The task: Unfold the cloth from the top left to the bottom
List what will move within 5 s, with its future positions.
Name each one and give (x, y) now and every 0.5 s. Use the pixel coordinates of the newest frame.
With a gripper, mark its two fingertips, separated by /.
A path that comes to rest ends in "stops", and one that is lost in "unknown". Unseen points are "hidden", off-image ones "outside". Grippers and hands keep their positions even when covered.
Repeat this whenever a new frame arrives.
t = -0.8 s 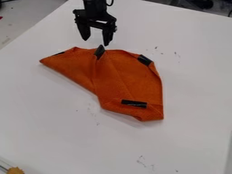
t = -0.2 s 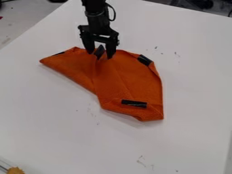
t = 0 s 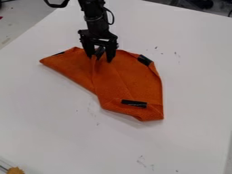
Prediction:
orange cloth: (114, 80) (114, 80) (113, 81) (108, 84) (102, 89) (98, 95) (94, 101) (91, 103) (90, 104) stops
black robot gripper: (90, 57)/(109, 62) (96, 56)/(102, 58) (92, 53)/(96, 54) (63, 55)/(67, 56) (47, 87)/(51, 88) (36, 108)/(41, 108) (28, 118)/(33, 118) (20, 114)/(33, 115) (13, 104)/(40, 106) (11, 97)/(42, 100) (12, 90)/(42, 96)

